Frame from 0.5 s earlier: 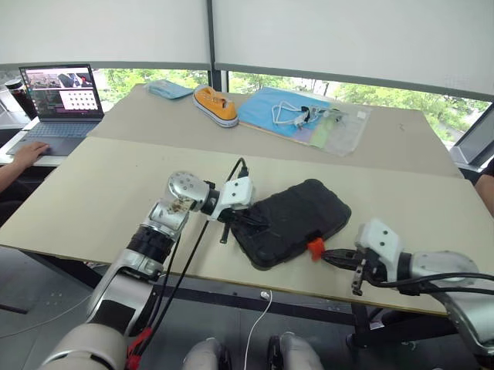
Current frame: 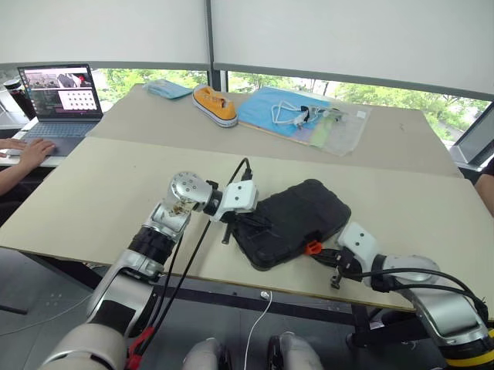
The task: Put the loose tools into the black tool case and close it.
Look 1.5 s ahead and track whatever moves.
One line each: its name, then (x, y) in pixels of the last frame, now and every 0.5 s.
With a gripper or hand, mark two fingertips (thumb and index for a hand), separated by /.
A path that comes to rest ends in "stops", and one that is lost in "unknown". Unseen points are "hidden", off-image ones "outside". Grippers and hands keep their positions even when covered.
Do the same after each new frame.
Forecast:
left gripper: (271, 222)/(270, 227) (258, 215)/(258, 225) (240, 206)/(240, 222) (214, 200)/(215, 224)
right gripper: (313, 251)/(310, 255) (326, 245)/(322, 254) (345, 236)/(337, 252) (367, 230)/(357, 254)
human hand on the left: (7, 156)/(28, 144) (6, 158)/(23, 147) (6, 159)/(19, 150) (7, 158)/(18, 150)
human hand on the right: (24, 148)/(41, 139) (19, 151)/(36, 142) (14, 153)/(31, 145) (13, 153)/(29, 144)

